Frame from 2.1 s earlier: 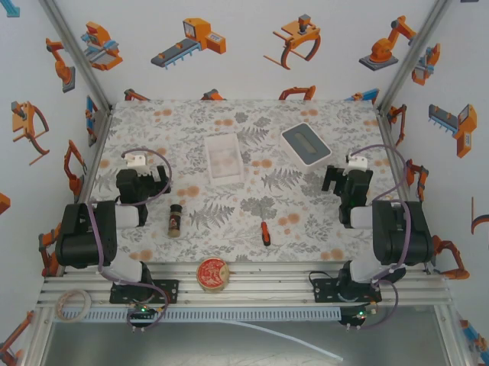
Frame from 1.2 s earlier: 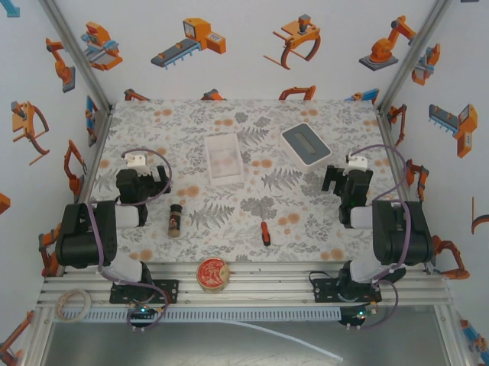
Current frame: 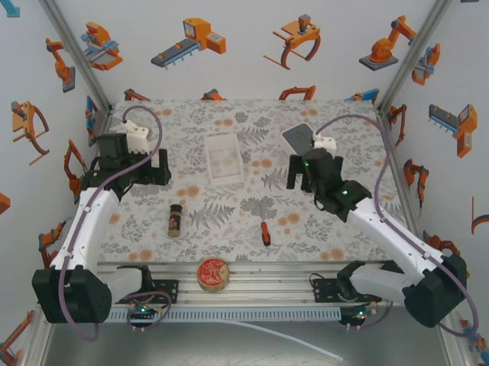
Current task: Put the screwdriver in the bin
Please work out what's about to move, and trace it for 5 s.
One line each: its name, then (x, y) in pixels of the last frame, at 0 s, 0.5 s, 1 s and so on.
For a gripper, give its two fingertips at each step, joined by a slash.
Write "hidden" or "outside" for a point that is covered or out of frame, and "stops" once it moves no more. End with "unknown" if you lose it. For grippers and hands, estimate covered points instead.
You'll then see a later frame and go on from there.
screwdriver with orange and black handle: (264, 228) (264, 228) (264, 228) (264, 228) (264, 228) (263, 228) (263, 228) hidden hidden (236, 171) (233, 164)
left gripper: (171, 176)/(138, 175) (171, 180)/(138, 177) (173, 181)/(141, 178) (176, 181)/(144, 179) (181, 186)/(148, 184) (183, 188)/(150, 185) (183, 190)/(151, 185) (186, 191)/(154, 187) (186, 197)/(156, 189) stops
right gripper: (292, 169)/(326, 171) (266, 211)/(296, 207) (256, 226)/(283, 222) (254, 229)/(279, 225) (254, 230)/(274, 226) (258, 230)/(268, 228) (260, 230)/(267, 229) (265, 224)/(272, 222) (254, 196)/(261, 194) (237, 177)/(244, 174) (230, 167)/(237, 164)

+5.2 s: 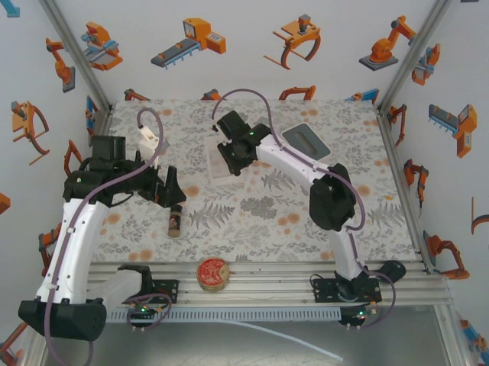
left gripper: (186, 198)/(156, 190) (186, 198)/(156, 189) (186, 197)/(156, 189) (186, 197)/(156, 189) (186, 197)/(156, 189) (186, 197)/(156, 188) (186, 197)/(156, 188) (187, 196)/(156, 188) (183, 195)/(152, 190) (176, 194)/(145, 194) (169, 193)/(139, 197)
right gripper: (228, 163)/(235, 160) (226, 162)/(232, 159) (225, 162)/(231, 159) (225, 162)/(231, 159) (225, 162)/(231, 159) (225, 162)/(231, 159) (222, 163)/(235, 156) (220, 159)/(237, 151) (238, 164)/(259, 157) (268, 177)/(297, 172) (296, 187)/(330, 185)

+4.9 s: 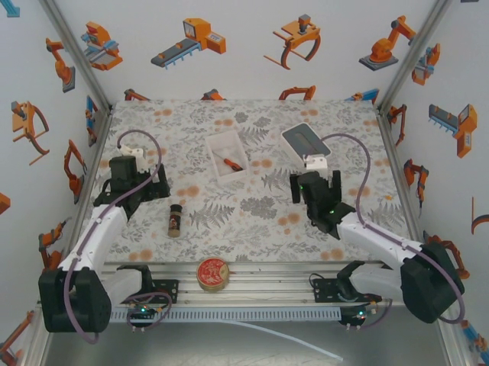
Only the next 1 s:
right gripper: (293, 187)/(326, 184) (311, 187)/(343, 188) (330, 187)/(360, 192)

